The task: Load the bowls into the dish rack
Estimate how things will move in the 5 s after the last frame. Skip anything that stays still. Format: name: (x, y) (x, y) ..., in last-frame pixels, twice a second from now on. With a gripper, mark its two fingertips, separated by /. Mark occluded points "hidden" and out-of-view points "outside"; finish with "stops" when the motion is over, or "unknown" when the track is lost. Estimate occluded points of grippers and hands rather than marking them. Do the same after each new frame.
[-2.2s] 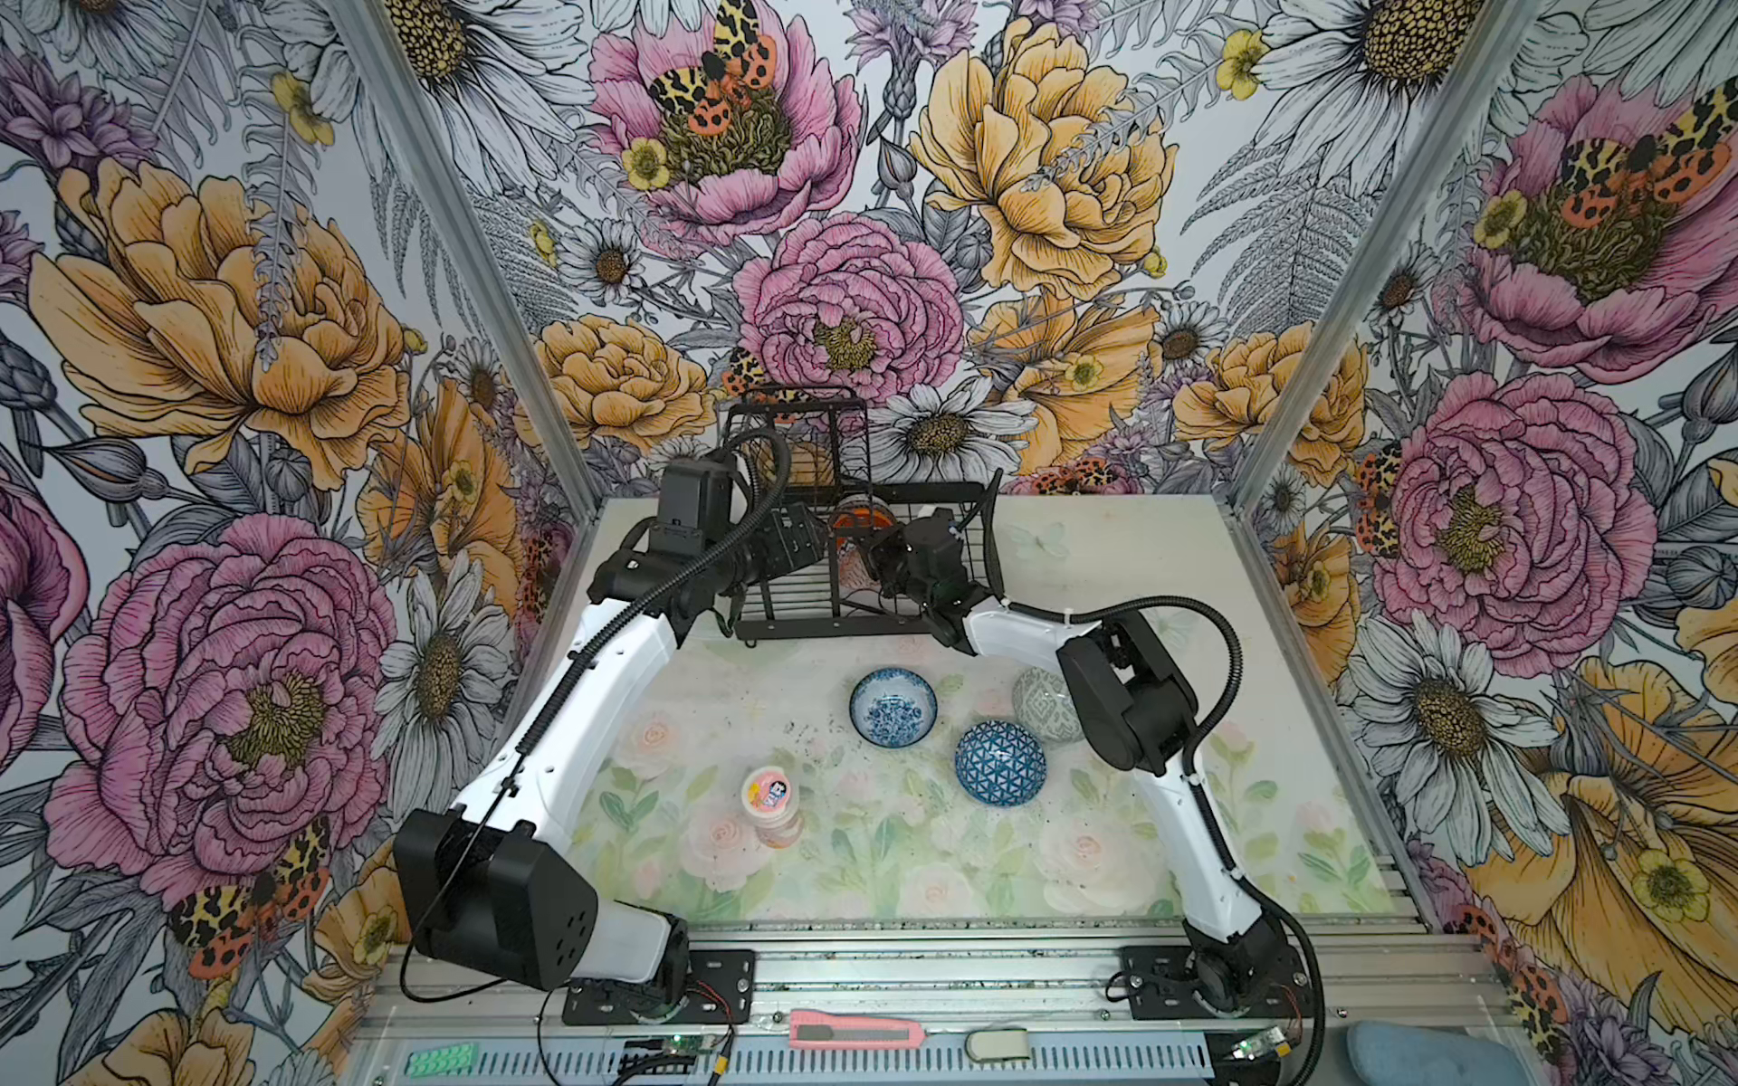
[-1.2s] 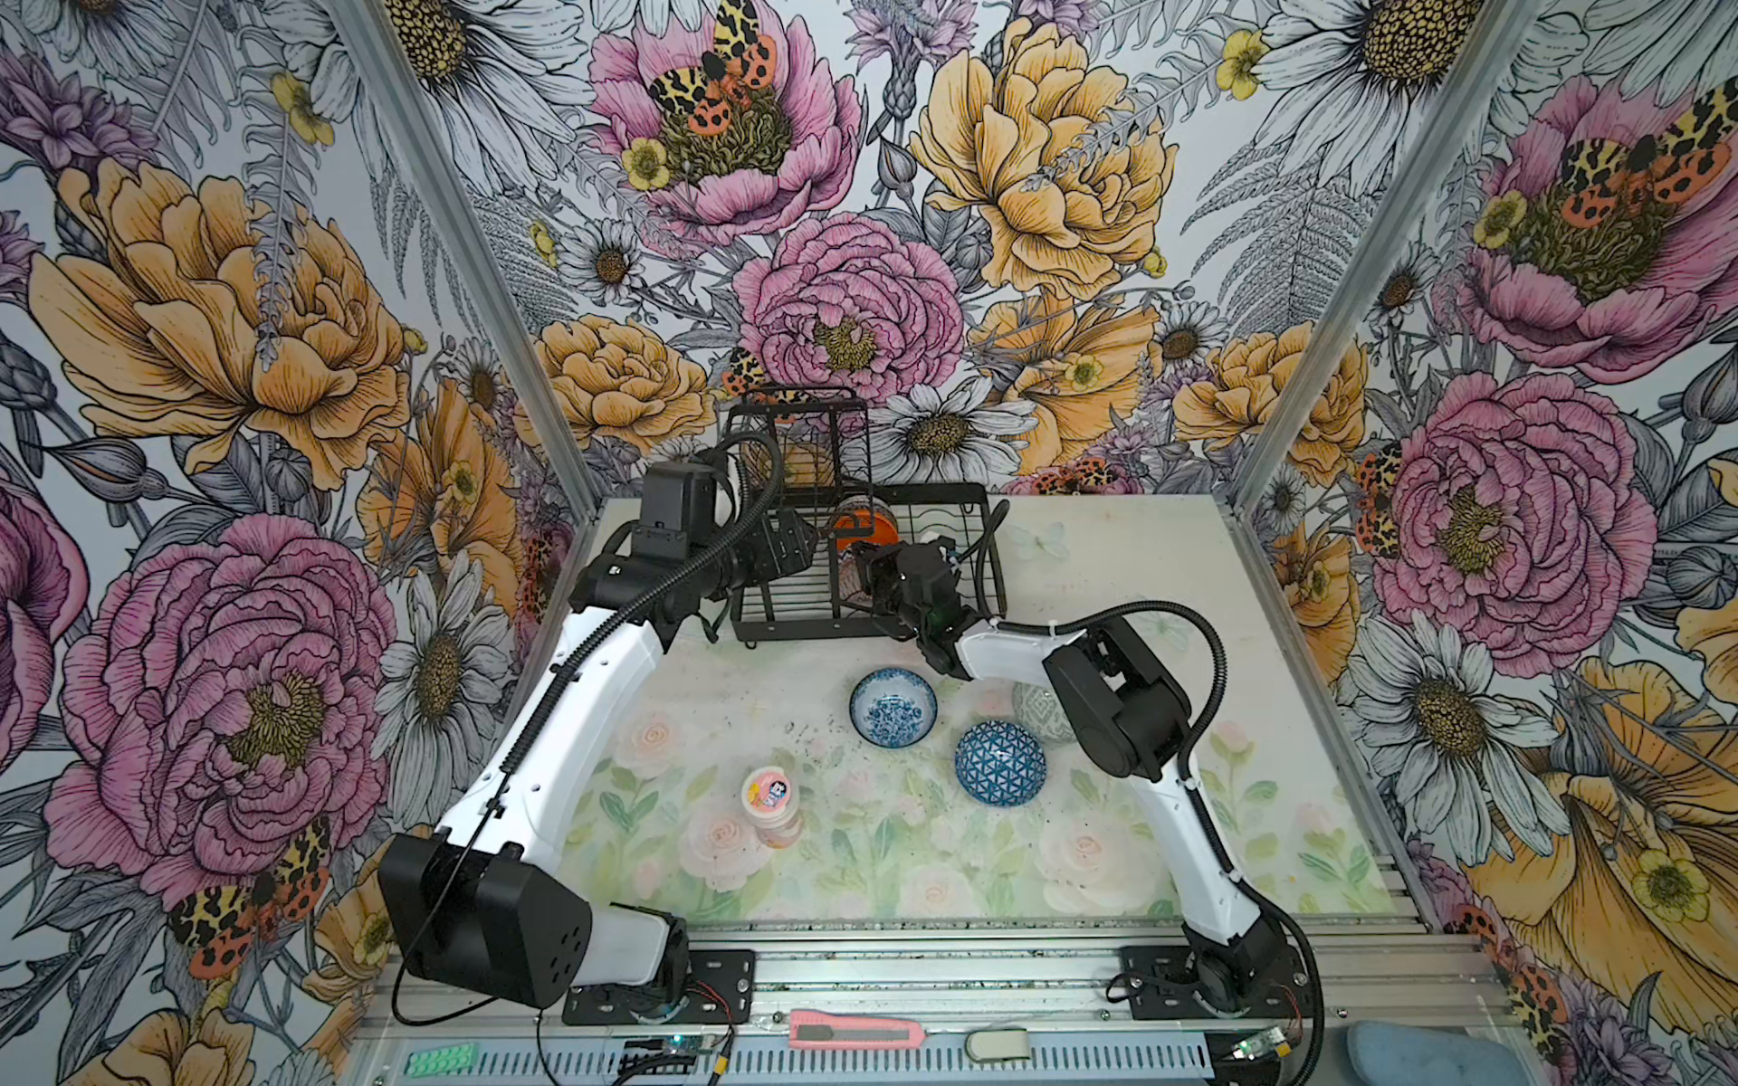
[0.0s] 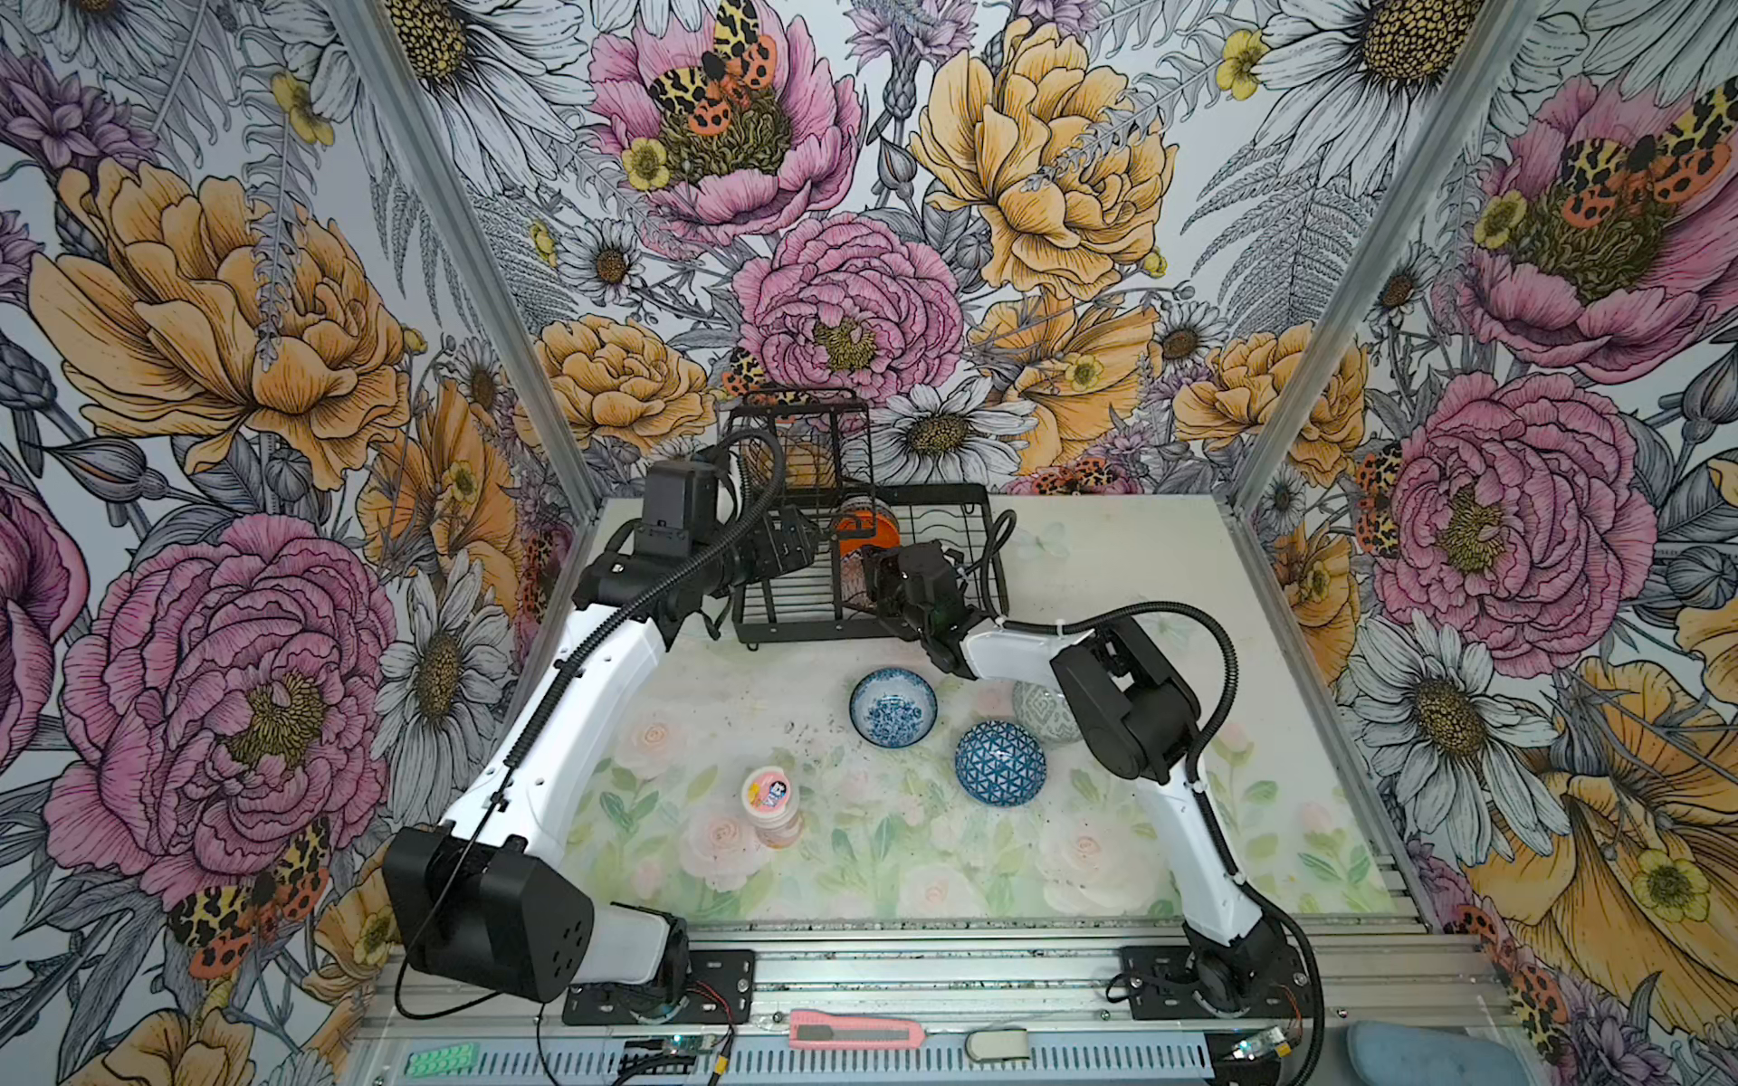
left gripper: (815, 527)/(817, 551) (828, 522)/(830, 546) (851, 513)/(854, 537) (872, 506)/(875, 530) (896, 511)/(897, 538) (942, 534)/(939, 566) (931, 654)/(926, 692) (901, 692)/(889, 727) (886, 702)/(870, 733) (877, 703)/(859, 730) (886, 687)/(870, 711)
right gripper: (866, 554)/(864, 570) (874, 550)/(871, 575) (886, 540)/(881, 575) (903, 523)/(897, 565) (946, 492)/(949, 539) (1029, 446)/(1048, 495) (1070, 470)/(1103, 508) (1024, 531)/(1061, 560) (1005, 547)/(1046, 576) (1005, 542)/(1046, 572) (1015, 532)/(1056, 565)

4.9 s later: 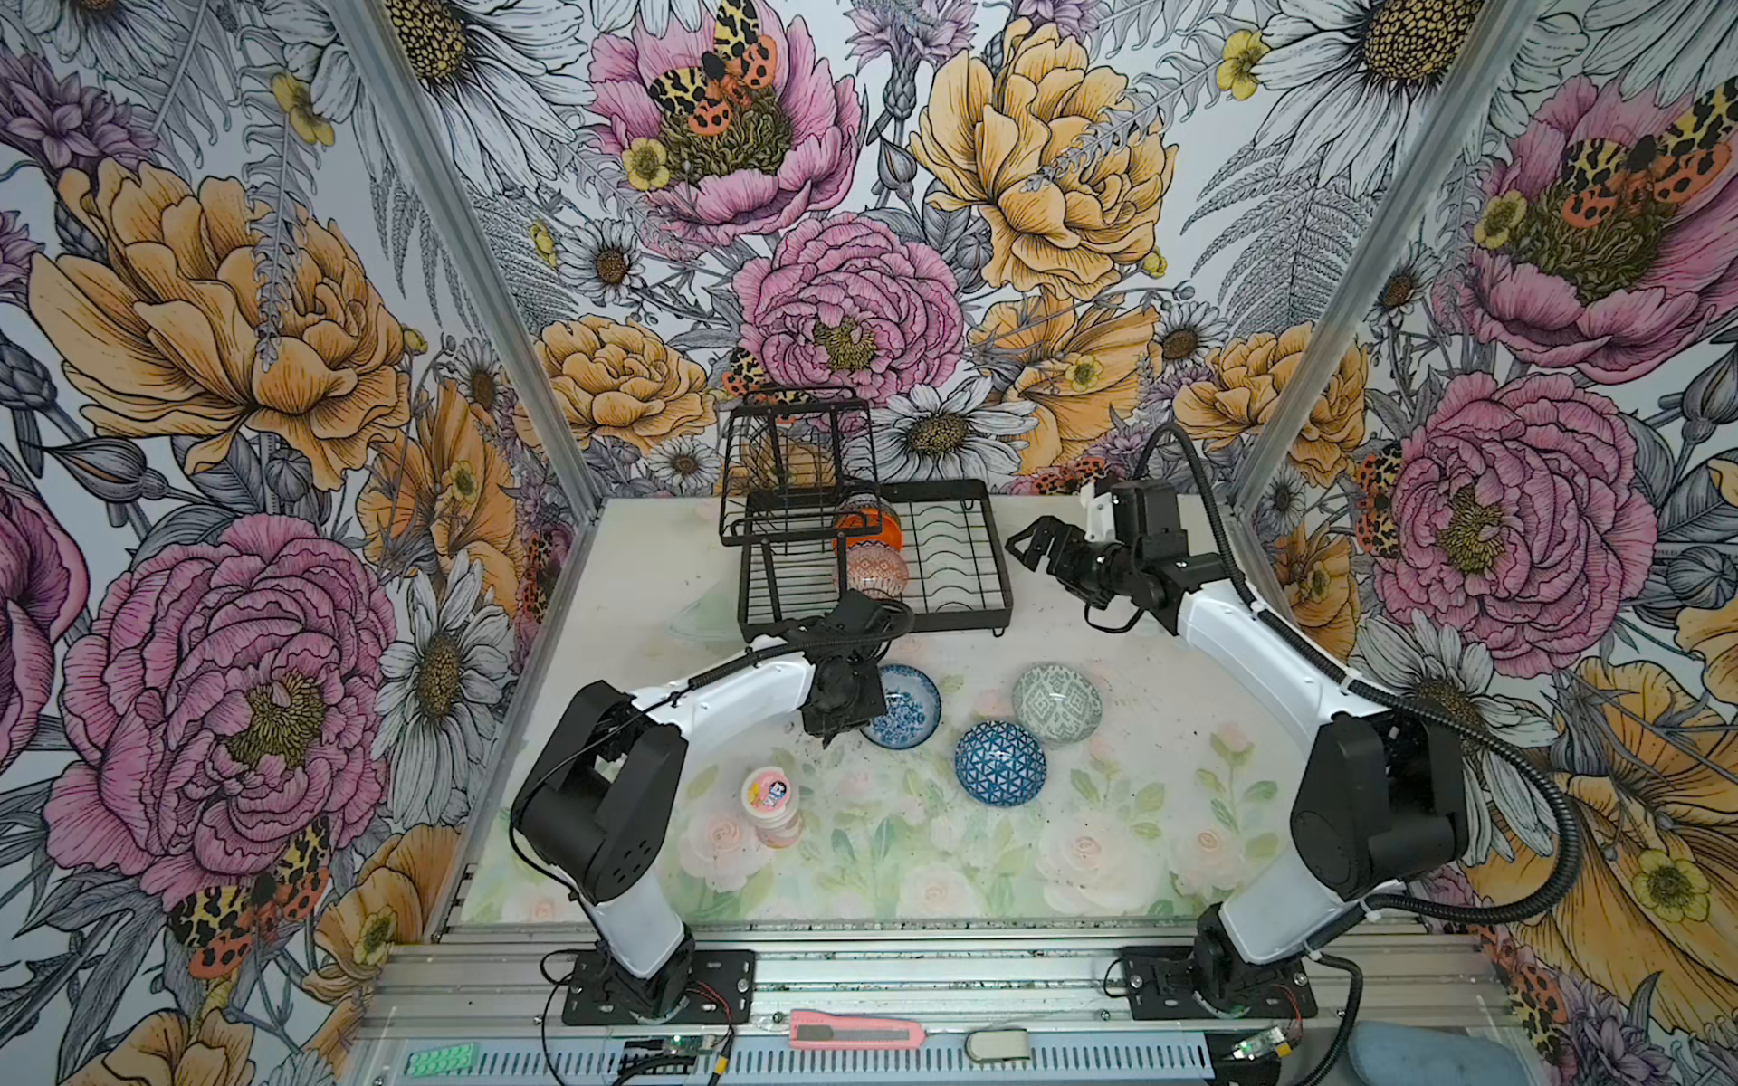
blue and white floral bowl: (899, 706) (940, 624) (978, 538) (1002, 497) (1010, 456) (1009, 435) (1003, 433) (1000, 434) (1005, 434) (1010, 428) (1011, 414)
left gripper: (877, 703)/(861, 728) (923, 624)/(909, 646) (964, 546)/(953, 567) (997, 510)/(988, 532) (999, 477)/(998, 496) (995, 460)/(999, 479) (991, 457)/(1001, 477) (991, 459)/(1009, 480) (980, 461)/(1015, 483) (966, 451)/(1005, 480) (956, 450)/(999, 477)
right gripper: (1008, 540)/(1048, 570) (1046, 497)/(1087, 544) (1075, 429)/(1100, 491) (1097, 369)/(1100, 448) (1054, 368)/(1060, 445) (1023, 372)/(1038, 442) (1011, 378)/(1027, 437) (1003, 387)/(1019, 432) (1008, 404)/(1016, 426) (1010, 401)/(1018, 423) (1010, 384)/(1021, 409)

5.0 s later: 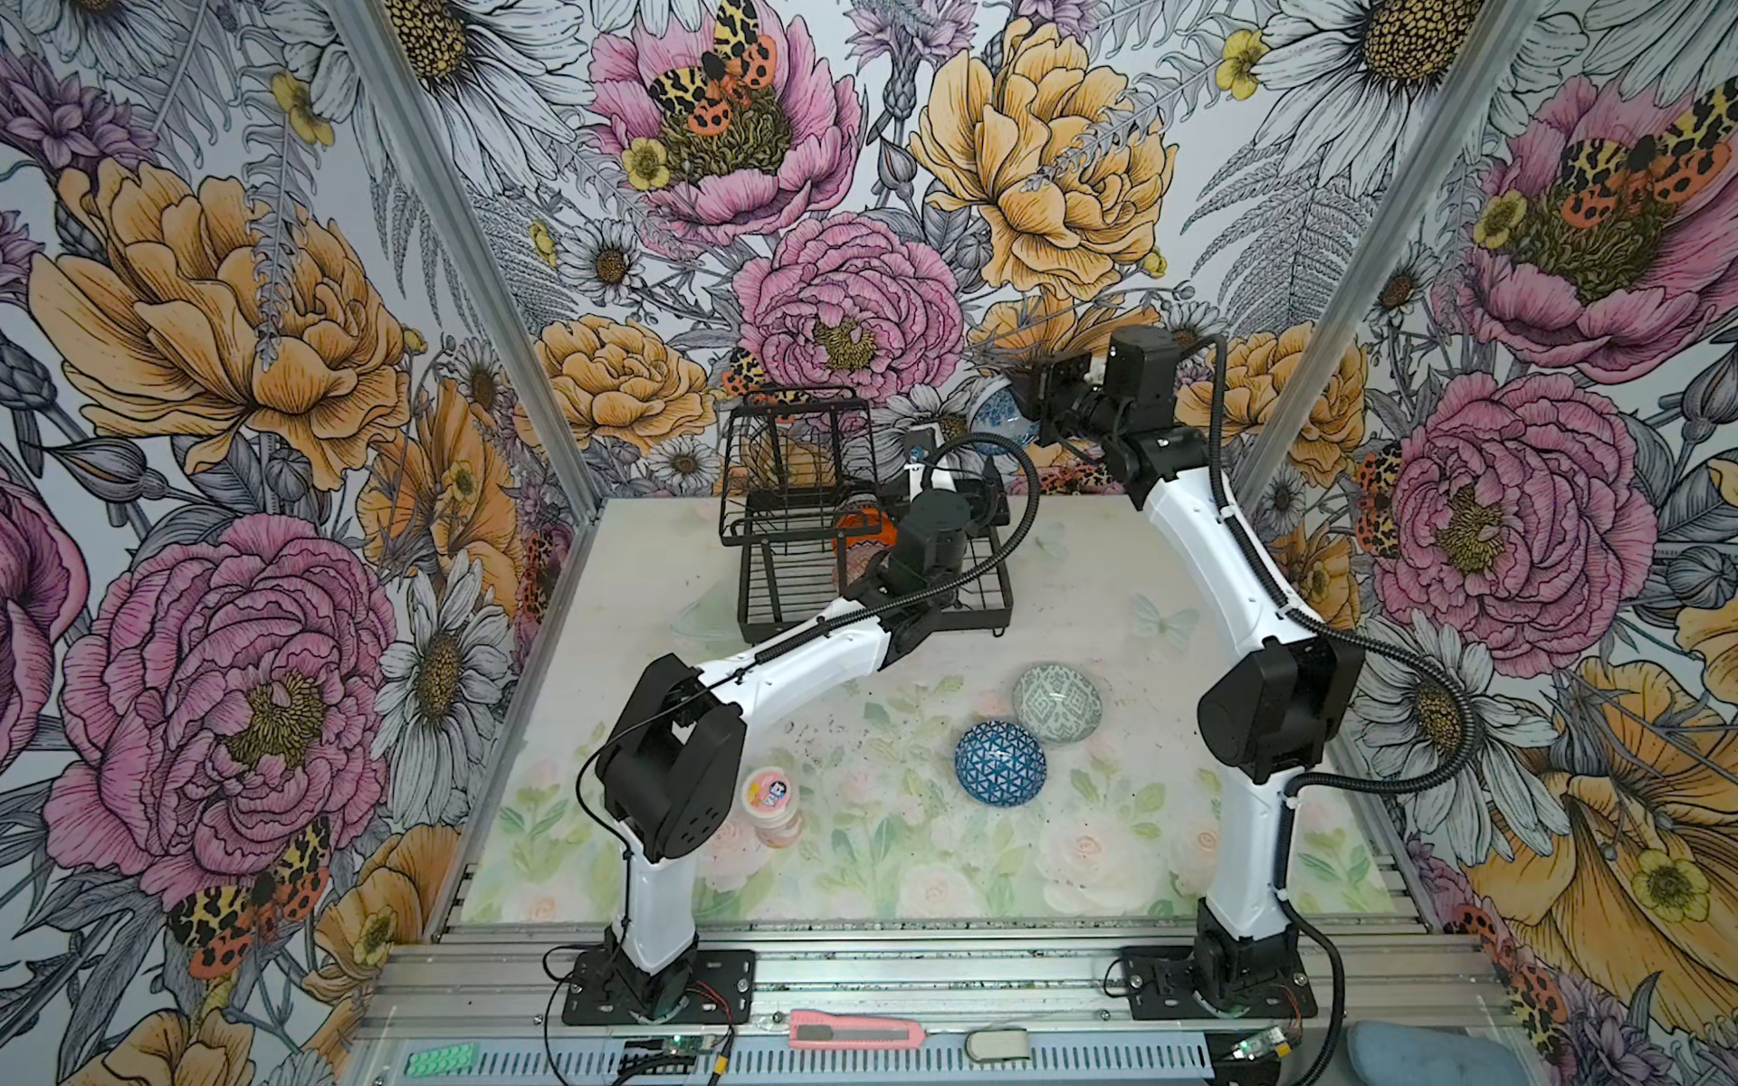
blue and white floral bowl: (1010, 415) (1015, 400) (1006, 447) (988, 476) (969, 482) (953, 486) (946, 494) (941, 499) stops
left gripper: (959, 451)/(1002, 478) (925, 441)/(961, 470) (897, 423)/(917, 456) (879, 426)/(891, 461) (882, 453)/(886, 487) (902, 491)/(896, 524) (909, 495)/(903, 526) stops
right gripper: (1010, 386)/(1021, 410) (1010, 363)/(1024, 390) (995, 409)/(1007, 436) (979, 440)/(989, 466) (964, 453)/(972, 476) (951, 464)/(959, 486) (945, 476)/(952, 495) (945, 483)/(951, 502) stops

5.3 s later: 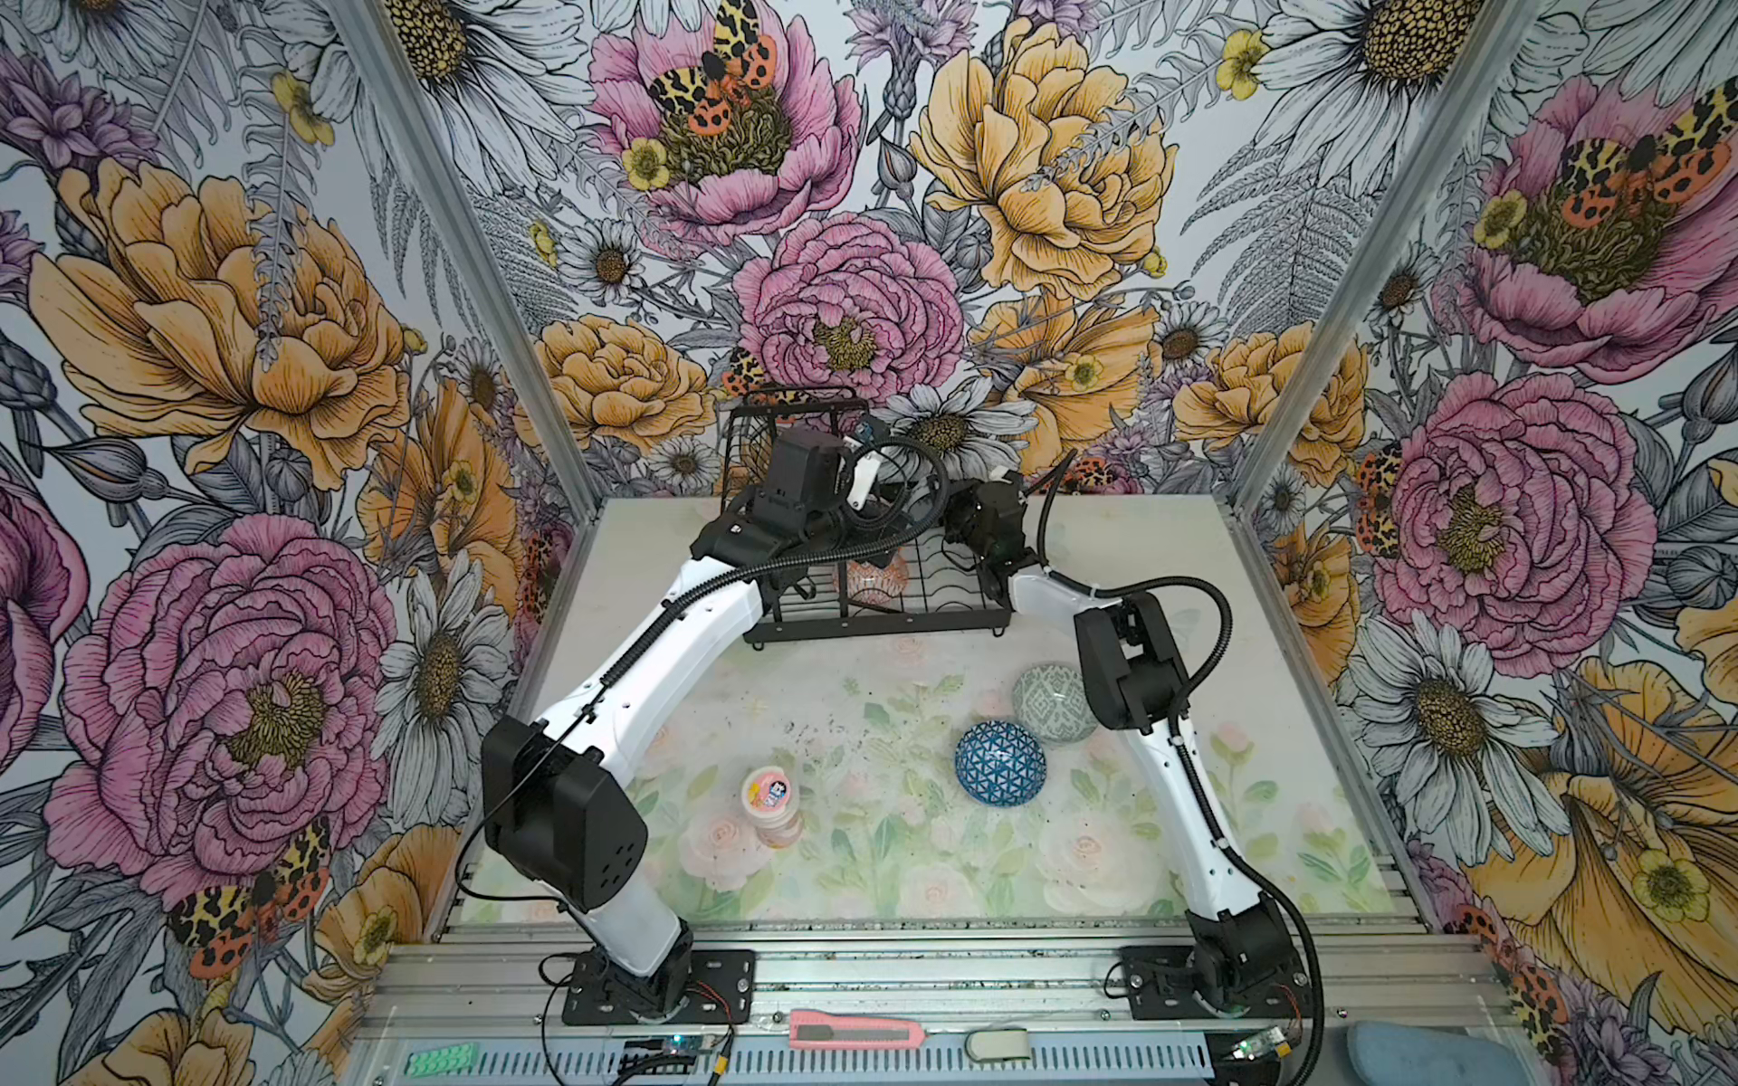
left gripper: (912, 500)/(907, 529) (914, 502)/(909, 531) (917, 507)/(911, 535) (916, 515)/(911, 542) (915, 519)/(910, 546) (919, 524)/(913, 551) (921, 527)/(915, 554) (921, 527)/(915, 554) (921, 527)/(915, 554) (927, 531)/(922, 558) (948, 547)/(941, 577)
right gripper: (940, 491)/(945, 510) (942, 493)/(947, 512) (946, 493)/(949, 512) (948, 491)/(951, 510) (948, 491)/(951, 510) (949, 493)/(952, 512) (951, 494)/(953, 513) (951, 494)/(953, 513) (951, 488)/(953, 517) (953, 475)/(958, 516) (966, 464)/(974, 512)

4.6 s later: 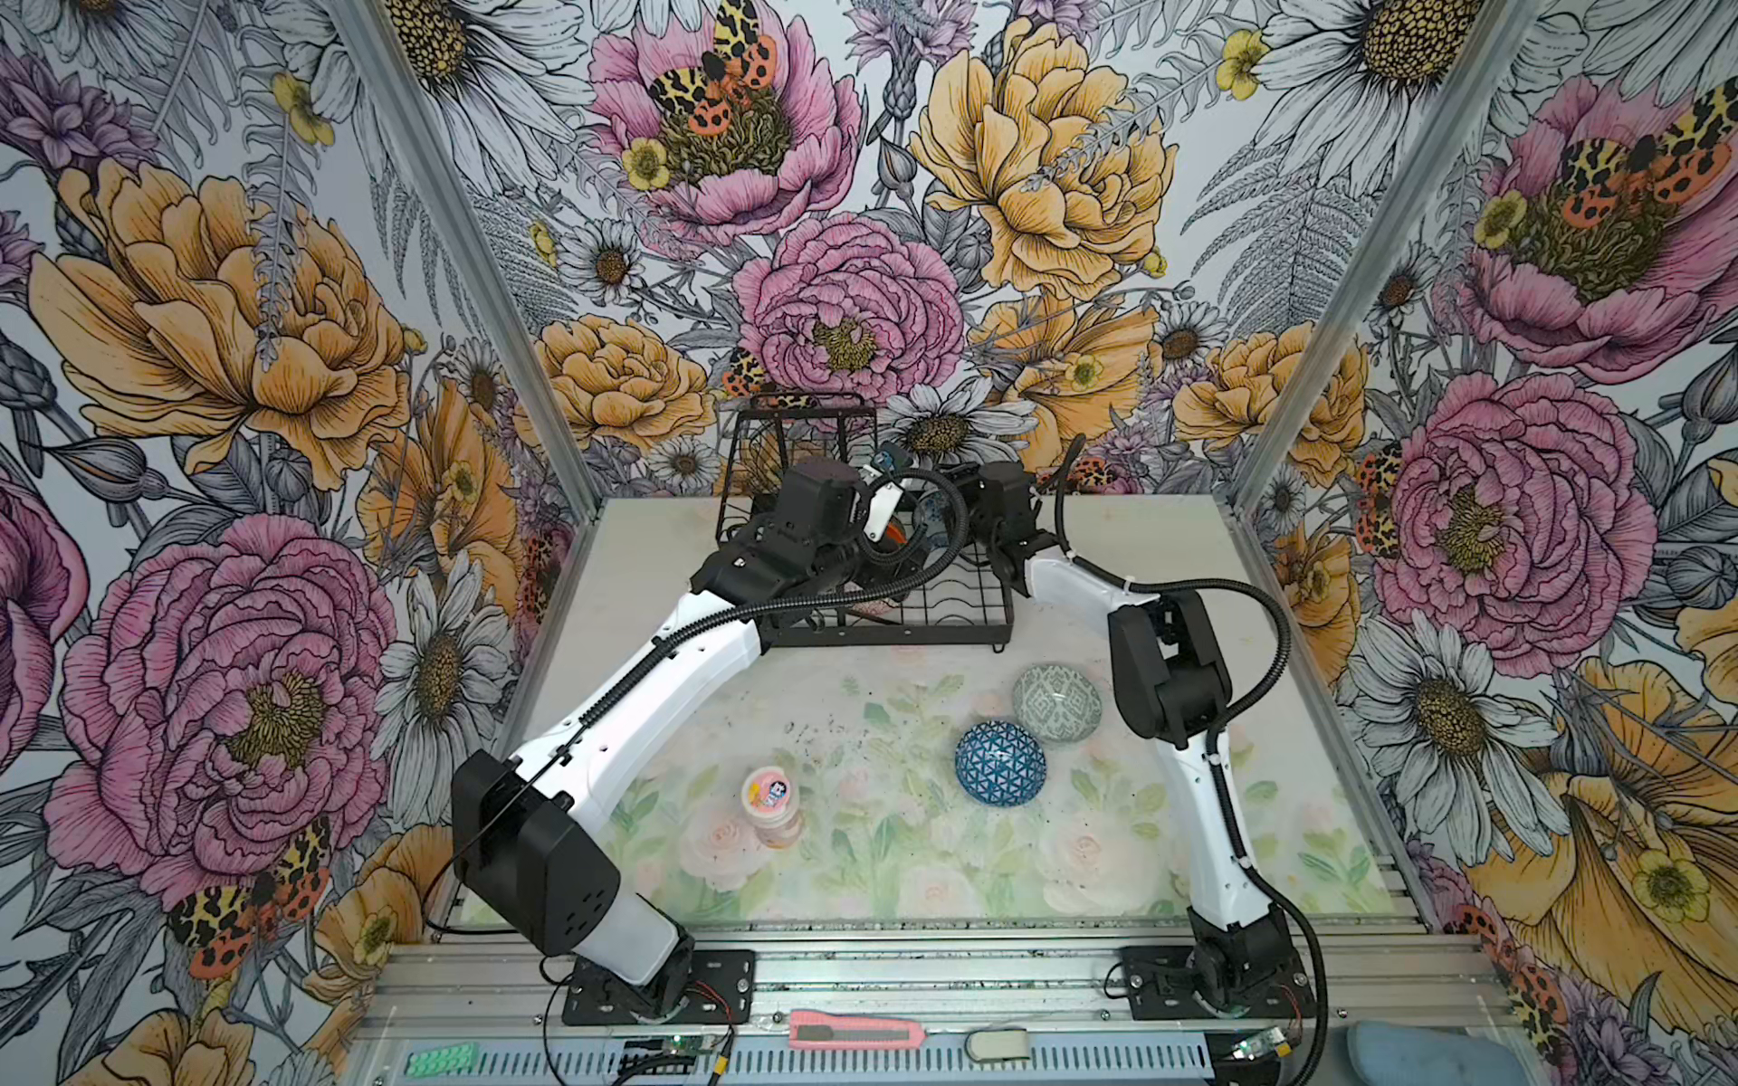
dark blue patterned bowl: (999, 763) (999, 763) (999, 763) (999, 763) (999, 763) (999, 763) (999, 763) (993, 760) (991, 701) (997, 559) (975, 464)
left gripper: (929, 532)/(923, 559) (953, 551)/(945, 581) (1008, 608)/(994, 643) (1026, 684)/(1008, 722) (1010, 738)/(986, 774) (994, 744)/(967, 768) (988, 741)/(964, 763) (978, 740)/(957, 760) (975, 688)/(958, 707) (980, 562)/(969, 581) (967, 486)/(961, 505)
right gripper: (953, 472)/(959, 516) (969, 462)/(978, 510) (1032, 472)/(1056, 521) (1051, 551)/(1086, 589) (1051, 608)/(1092, 641) (1048, 608)/(1089, 641) (1051, 605)/(1092, 641) (1049, 602)/(1090, 637) (1053, 563)/(1090, 605) (1065, 470)/(1092, 529) (1094, 350)/(1097, 426)

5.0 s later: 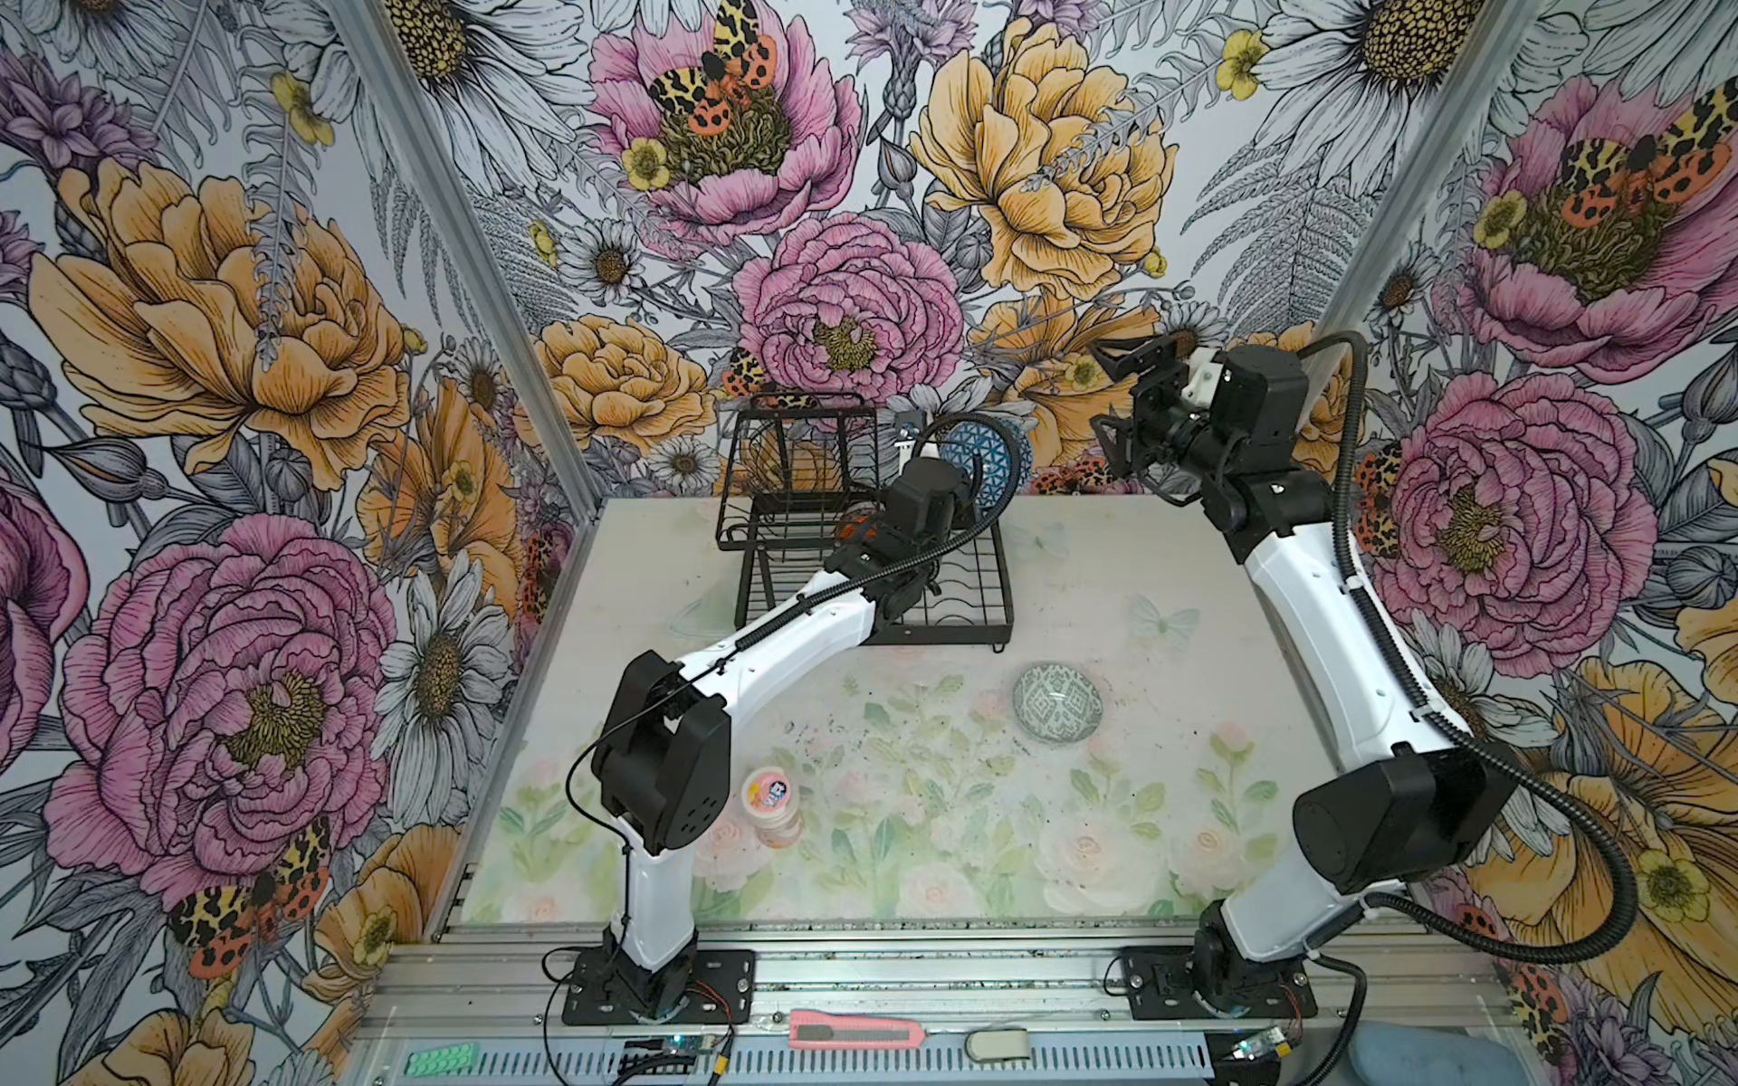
dark blue patterned bowl: (975, 464) (983, 429) (979, 421) (979, 418) (987, 413) (1014, 402) (1046, 421) (1007, 479) (982, 521) (965, 530) (958, 531)
left gripper: (967, 486)/(961, 505) (967, 459)/(969, 478) (963, 451)/(969, 470) (960, 446)/(981, 470) (960, 447)/(997, 476) (959, 444)/(1000, 474) (959, 426)/(991, 456) (896, 450)/(904, 485) (887, 493)/(884, 528) (909, 503)/(903, 535) (918, 518)/(912, 548)
right gripper: (1094, 350)/(1097, 426) (1029, 326)/(1040, 413) (1002, 345)/(1013, 415) (986, 366)/(997, 409) (988, 371)/(999, 400) (1020, 357)/(1029, 386) (1040, 377)/(1054, 407) (997, 443)/(1010, 467) (975, 488)/(986, 513) (966, 498)/(974, 523) (963, 506)/(968, 530)

